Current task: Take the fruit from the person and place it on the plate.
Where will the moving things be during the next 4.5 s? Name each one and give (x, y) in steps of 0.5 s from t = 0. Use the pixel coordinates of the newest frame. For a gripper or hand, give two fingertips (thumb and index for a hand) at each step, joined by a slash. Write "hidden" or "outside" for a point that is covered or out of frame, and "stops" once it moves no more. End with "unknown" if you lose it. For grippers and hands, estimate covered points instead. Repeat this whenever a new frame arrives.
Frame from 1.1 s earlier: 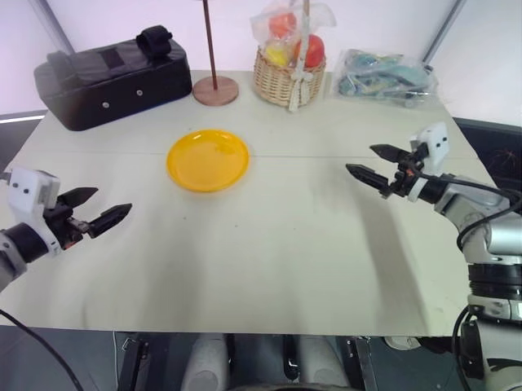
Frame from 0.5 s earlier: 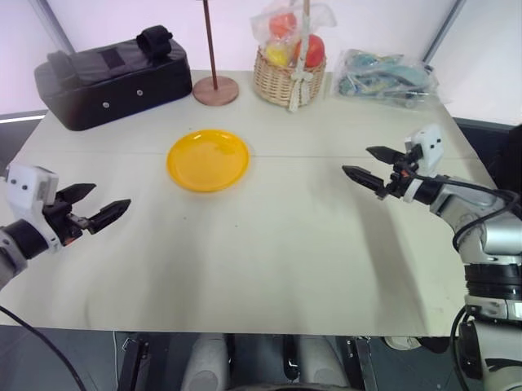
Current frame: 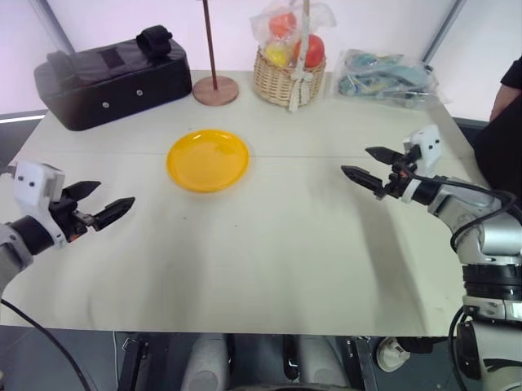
orange toy fruit: hidden (394, 92) (237, 75) (209, 85) (204, 85) (200, 85) (195, 91) (194, 116) (197, 154) (199, 165)
left gripper: (135, 197)/(101, 182) (137, 195)/(103, 179) (138, 190)/(103, 174) (135, 182)/(101, 165) (168, 147)/(137, 126) (212, 106)/(179, 83) (217, 100)/(182, 82) (211, 121)/(181, 109) (215, 152)/(187, 143) (219, 157)/(192, 147)
right gripper: (341, 166)/(365, 149) (341, 166)/(365, 148) (341, 167)/(365, 148) (337, 159)/(358, 138) (327, 152)/(343, 129) (318, 155)/(336, 135) (316, 159)/(335, 139) (305, 169)/(322, 148) (293, 179)/(309, 157) (294, 178)/(310, 156)
person's hand: (504, 121)/(491, 127) (402, 84)/(378, 95) (239, 64)/(227, 70) (208, 75)/(208, 82) (204, 73)/(206, 82) (201, 72)/(206, 82) (212, 80)/(224, 91) (333, 111)/(339, 119) (478, 149)/(471, 147) (476, 151)/(471, 148)

